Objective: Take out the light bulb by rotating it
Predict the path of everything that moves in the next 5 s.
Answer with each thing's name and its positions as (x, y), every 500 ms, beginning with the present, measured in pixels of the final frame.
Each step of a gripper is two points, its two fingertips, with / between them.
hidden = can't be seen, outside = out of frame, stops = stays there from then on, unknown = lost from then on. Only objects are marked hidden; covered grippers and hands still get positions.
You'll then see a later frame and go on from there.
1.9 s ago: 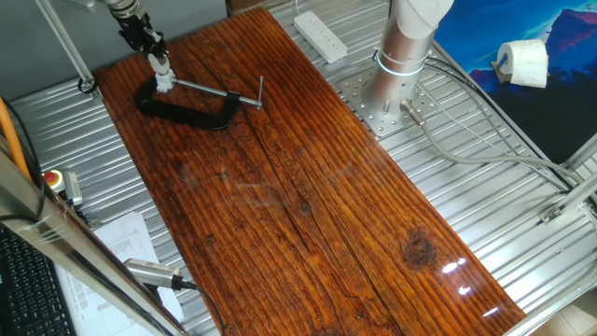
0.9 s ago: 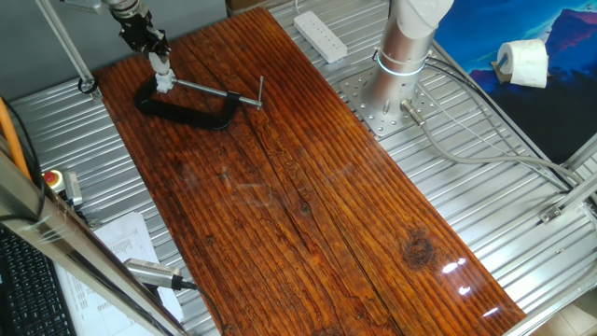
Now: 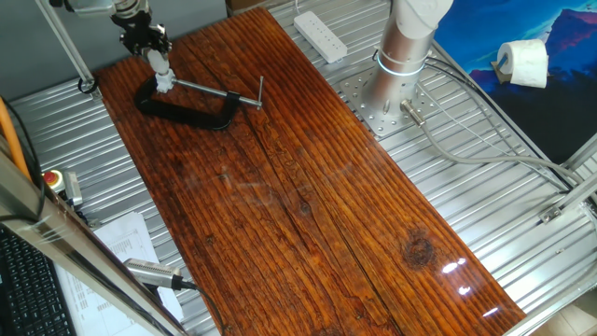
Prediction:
white light bulb: (159, 63) (159, 62) (159, 62) (159, 62) (158, 61) (158, 61) (156, 58) (157, 58) (159, 66) (158, 73) (157, 82)
gripper: (166, 61)/(151, 63) (166, 60)/(151, 65) (165, 59)/(153, 67) (165, 59)/(153, 67) (165, 58)/(153, 67) (164, 57)/(152, 66) (163, 54)/(151, 63) (164, 54)/(150, 62) (168, 62)/(153, 68) (166, 71)/(150, 76) (164, 79)/(149, 85)

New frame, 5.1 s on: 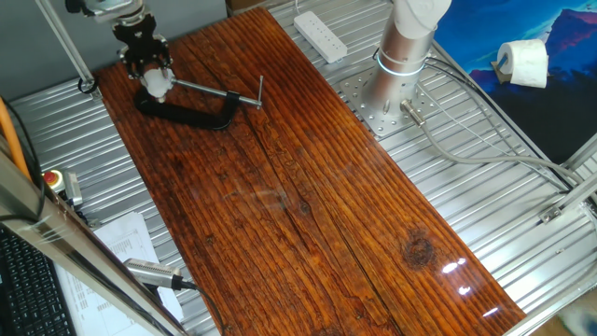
white light bulb: (157, 84) (160, 91) (162, 97) (160, 109) (159, 116) (160, 123) (164, 131) stops
gripper: (165, 81)/(150, 87) (168, 86)/(153, 92) (170, 91)/(156, 97) (168, 101)/(153, 106) (166, 107)/(151, 112) (168, 118)/(153, 123) stops

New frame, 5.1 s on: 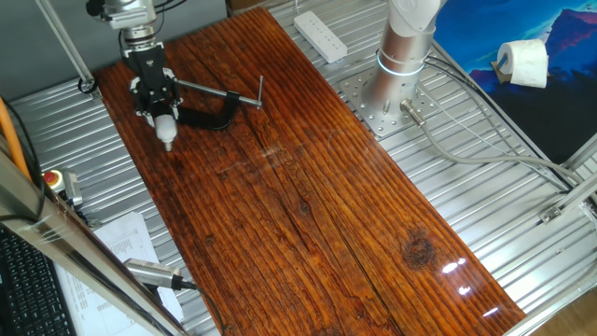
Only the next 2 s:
white light bulb: (166, 130) (155, 137) (144, 145) stops

